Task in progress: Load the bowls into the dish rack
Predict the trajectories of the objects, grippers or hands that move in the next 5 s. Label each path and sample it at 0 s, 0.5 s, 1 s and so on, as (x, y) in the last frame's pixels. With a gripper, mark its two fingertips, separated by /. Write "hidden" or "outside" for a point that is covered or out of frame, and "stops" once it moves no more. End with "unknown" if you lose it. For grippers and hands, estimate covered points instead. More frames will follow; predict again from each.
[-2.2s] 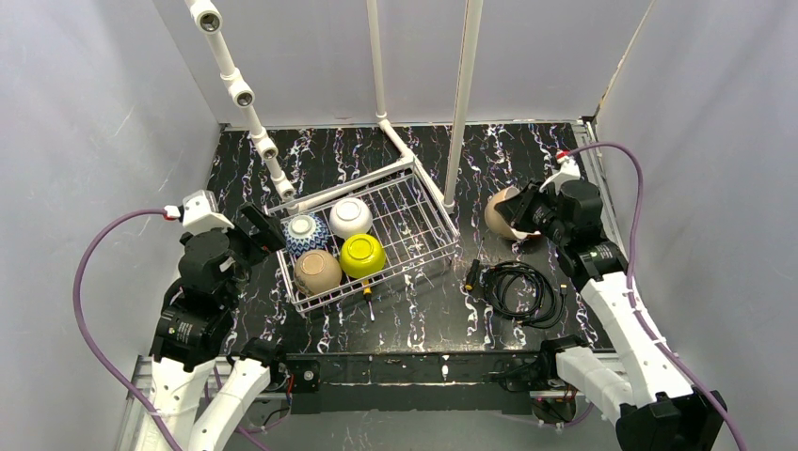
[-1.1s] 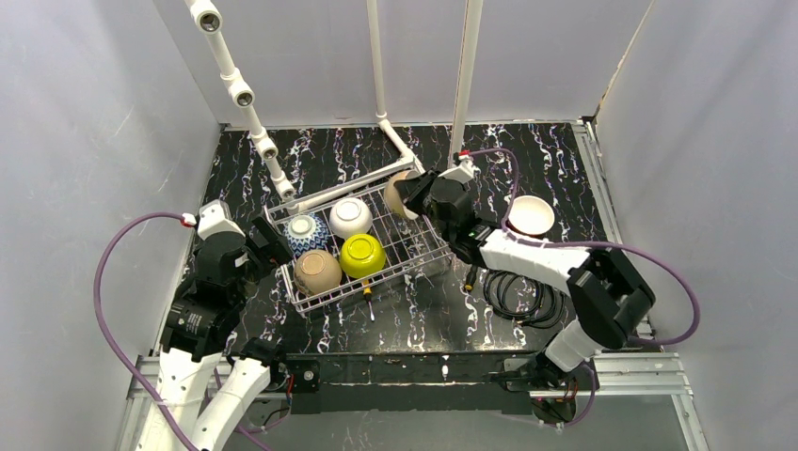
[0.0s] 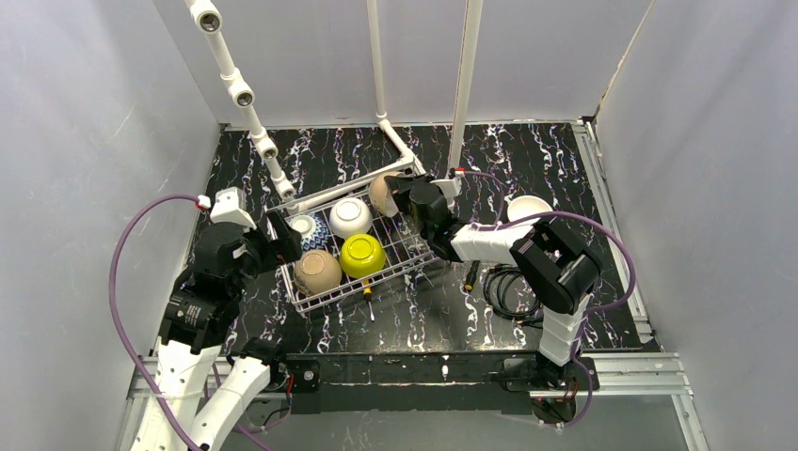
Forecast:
tan bowl: (387, 194) (385, 197) (388, 204) (387, 204) (386, 206) (387, 210) (389, 214) stops
robot's left gripper: (259, 244)/(299, 233) (275, 240)/(313, 233) (277, 241)/(315, 234) (277, 241)/(315, 234) (312, 232)/(345, 230) (347, 215)/(378, 222) (369, 204)/(395, 212) (363, 206)/(393, 215) (370, 205)/(398, 215) (373, 215)/(402, 223) (376, 214)/(398, 221)
robot's right gripper: (389, 178)/(389, 178) (391, 182)/(392, 183) (394, 191)/(394, 192) (395, 192)/(395, 192) (392, 192)/(392, 192) (393, 198)/(393, 198) stops

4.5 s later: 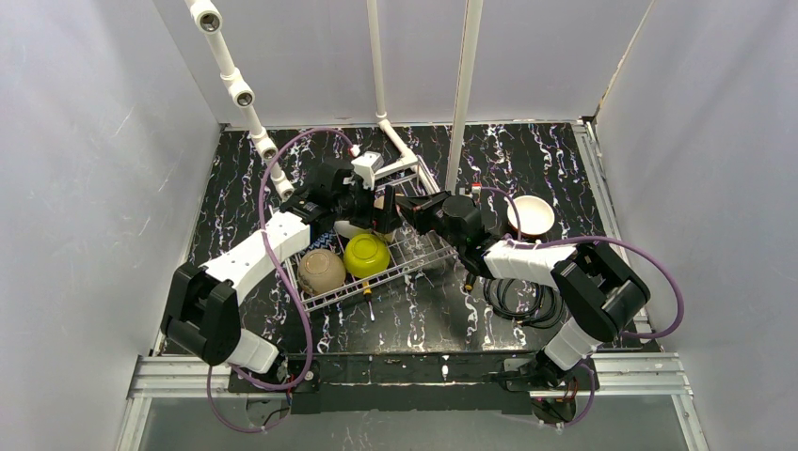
tan bowl: (387, 218) (388, 217) (393, 212) (395, 206) (395, 201) hidden hidden hidden hidden hidden hidden
robot's left gripper: (373, 215)/(401, 223) (376, 213)/(398, 221) (380, 212)/(402, 222) (381, 204)/(403, 216) (381, 193)/(403, 206) (388, 179)/(409, 196) (392, 180)/(412, 198) (388, 188)/(407, 208) (390, 190)/(402, 214) (391, 191)/(396, 222) (392, 194)/(404, 228)
robot's right gripper: (396, 199)/(396, 199) (397, 199)/(397, 199) (402, 190)/(404, 204) (415, 188)/(419, 207) (449, 186)/(456, 200) (495, 203)/(508, 218) (505, 222)/(519, 237) (503, 224)/(518, 239) stops

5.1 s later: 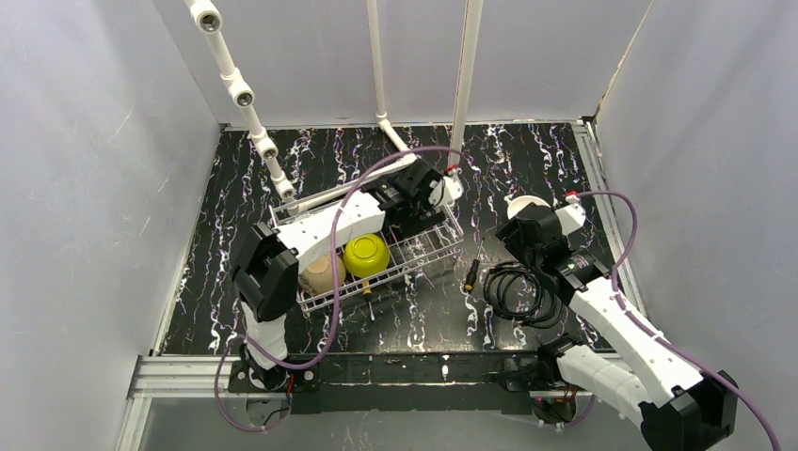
orange bowl with white interior: (530, 217) (530, 217) (530, 217) (530, 217) (530, 216) (519, 213) (486, 209) (457, 205) (447, 204) stops
robot's left gripper: (391, 187)/(407, 220) (398, 207)/(414, 214) (402, 215)/(415, 219) (396, 209)/(412, 211) (377, 206)/(407, 210) (365, 201)/(400, 209) (394, 194)/(424, 207) (426, 206)/(456, 220) (432, 198)/(461, 217) stops
robot's right gripper: (500, 227)/(514, 241) (508, 225)/(520, 234) (508, 210)/(524, 220) (498, 205)/(516, 210) (510, 211)/(510, 211) (520, 185)/(520, 185) (493, 191)/(493, 191) (461, 187)/(461, 187) (460, 183)/(460, 183) stops

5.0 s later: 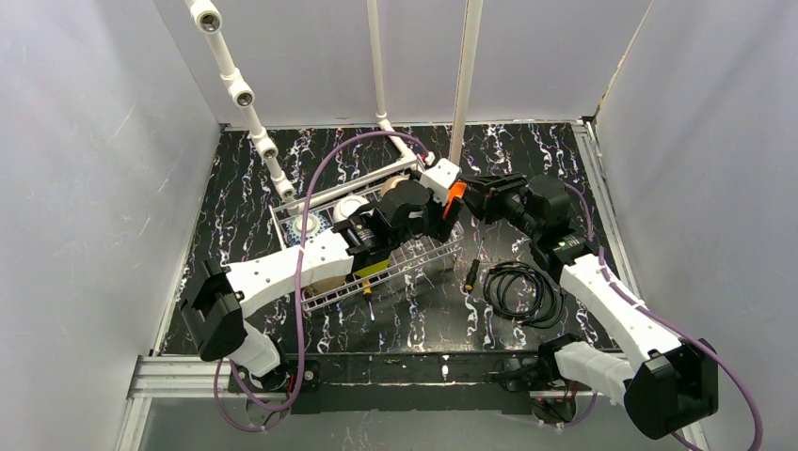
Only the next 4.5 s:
orange bowl with white interior: (449, 206) (439, 209) hidden (421, 229) (421, 229) hidden (419, 235) stops
robot's left gripper: (433, 200)/(456, 215) (418, 203)/(440, 219) (410, 200)/(430, 218) (408, 214)/(422, 235) (405, 211)/(418, 232) (406, 210)/(419, 233) (407, 215)/(424, 245) (408, 208)/(428, 241) (355, 186)/(393, 213) (215, 201)/(270, 204)
robot's right gripper: (459, 177)/(457, 189) (463, 181)/(462, 204) (494, 199)/(497, 221) (499, 205)/(504, 227) (492, 205)/(497, 226) (485, 203)/(490, 224) (484, 202)/(489, 223) (489, 202)/(495, 223) (524, 176)/(546, 195) (581, 153)/(621, 176)

